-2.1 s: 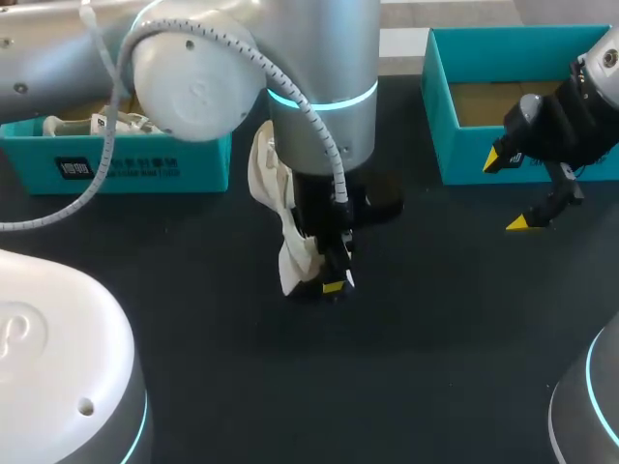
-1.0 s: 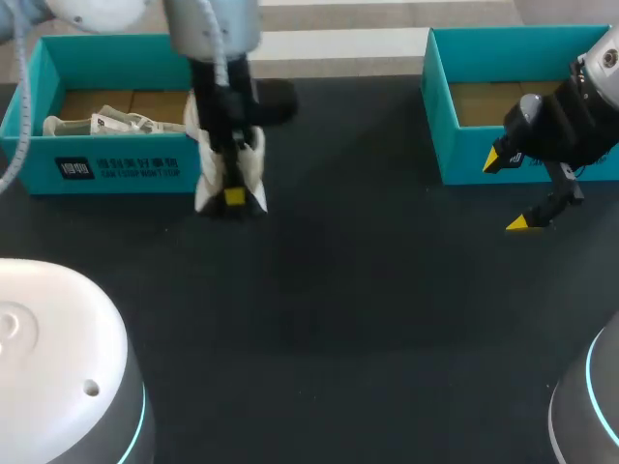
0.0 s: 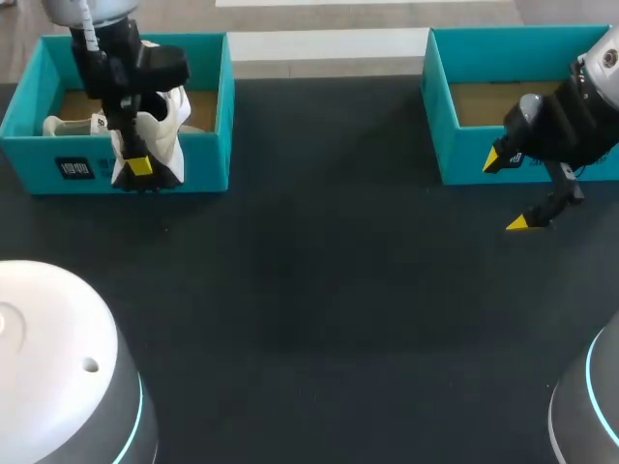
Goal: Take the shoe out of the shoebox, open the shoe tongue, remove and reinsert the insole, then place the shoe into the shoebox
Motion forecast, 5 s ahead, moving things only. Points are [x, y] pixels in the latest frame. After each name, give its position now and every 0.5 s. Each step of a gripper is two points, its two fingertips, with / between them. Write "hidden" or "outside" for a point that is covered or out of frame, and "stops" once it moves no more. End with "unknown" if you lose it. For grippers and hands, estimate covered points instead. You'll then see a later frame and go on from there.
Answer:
beige sneaker: [152, 118] [108, 92] [79, 53] [76, 44] [68, 32] [58, 19] [54, 11] [69, 19] [84, 26] [91, 38] [97, 49]
robot's left gripper: [146, 171]/[145, 177] [97, 143]/[96, 148] [57, 98]/[54, 102] [52, 84]/[49, 88] [26, 67]/[23, 72] [23, 49]/[20, 53] [23, 51]/[19, 55] [8, 48]/[0, 50] [6, 44]/outside [7, 49]/outside [19, 51]/[10, 50]

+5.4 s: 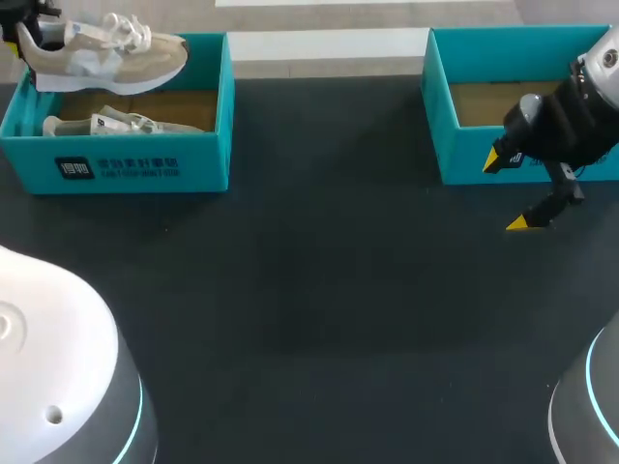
beige sneaker: [103, 58] [122, 71] [134, 82] [142, 89] stops
robot's left gripper: [30, 60]/[21, 59] [52, 74]/[44, 73] [67, 88]/[59, 87] [78, 98]/[71, 97] [96, 99]/[60, 94] [93, 74]/[58, 72] [70, 38]/[32, 38] [65, 30]/[15, 29] [65, 33]/[15, 32] [65, 33]/[15, 32] [55, 45]/[5, 45]

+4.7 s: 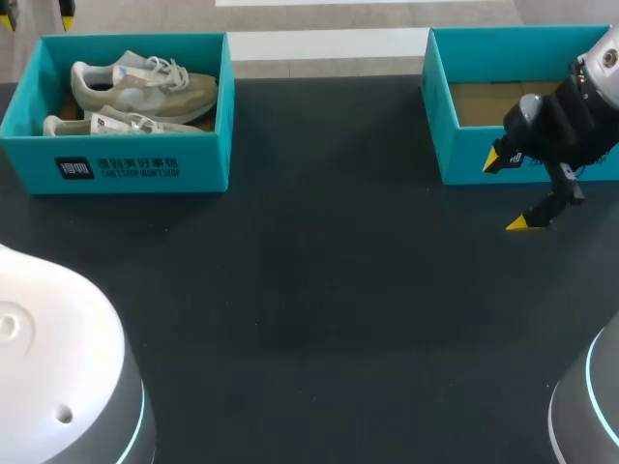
robot's left gripper: [65, 33]/[15, 32] [54, 64]/[5, 66] [46, 61]/outside [46, 58]/outside [46, 58]/outside [46, 57]/outside [46, 57]/outside [49, 54]/[3, 59] [54, 73]/[6, 76] [60, 90]/[11, 91] [69, 107]/[21, 107]

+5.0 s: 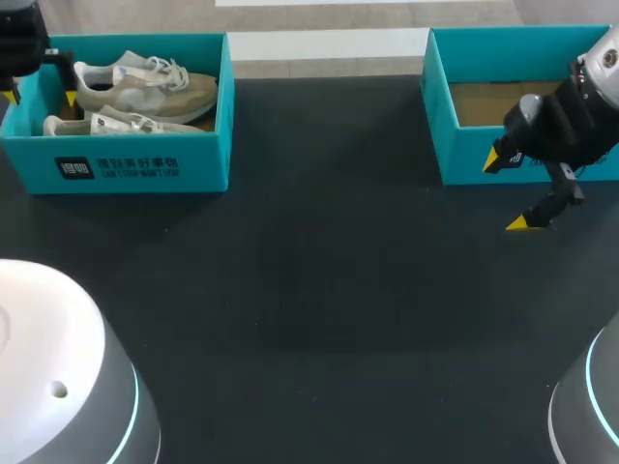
white sneaker with black logo: [124, 141] [124, 141] [124, 141] [124, 141] [127, 139] [114, 112] [96, 72] [94, 56] [119, 73] [148, 98] [167, 113]
robot's left gripper: [69, 107]/[21, 107] [72, 124]/[28, 121] [68, 136]/[32, 133] [70, 147]/[36, 144] [58, 152]/[48, 151] [43, 128]/[36, 127] [12, 72]/[4, 72] [8, 67]/[0, 66] [26, 83]/[17, 82] [59, 112]/[50, 111] [68, 125]/[59, 123]

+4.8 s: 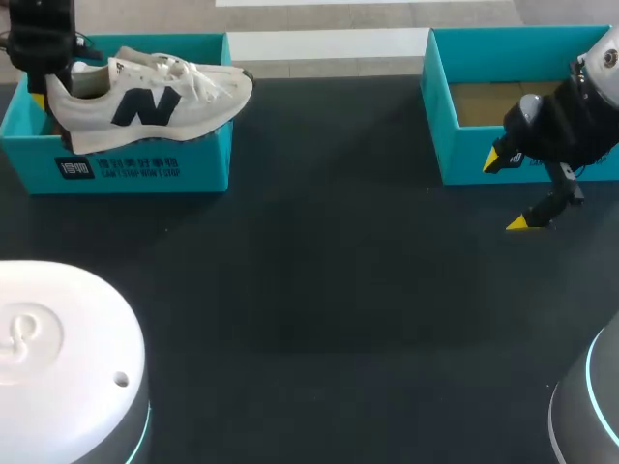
white sneaker with black logo: [149, 102] [193, 128] [240, 172] [275, 219] [286, 260] [287, 277] stops
robot's left gripper: [57, 113]/[48, 113] [101, 134]/[92, 132] [150, 179]/[141, 177] [184, 227]/[175, 226] [193, 259]/[185, 257] [199, 278]/[192, 276] [222, 267]/[182, 263] [215, 233]/[158, 248] [206, 227]/[151, 248] [172, 211]/[128, 245] [137, 237]/[106, 280]

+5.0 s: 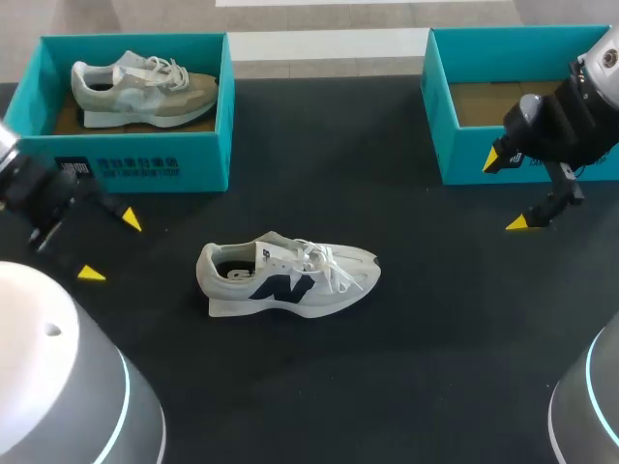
robot's left gripper: [137, 237]/[106, 280] [118, 238]/[107, 285] [117, 242]/[109, 288] [116, 242]/[109, 288] [154, 246]/[149, 291] [194, 253]/[189, 295] [212, 263]/[210, 305] [227, 269]/[228, 307] stops
robot's right gripper: [511, 231]/[489, 180] [511, 231]/[490, 180] [511, 231]/[490, 180] [511, 231]/[490, 180] [511, 231]/[490, 180] [511, 231]/[489, 180] [511, 231]/[489, 180] [511, 231]/[489, 180] [511, 231]/[489, 180] [496, 233]/[483, 182] [418, 231]/[437, 188]

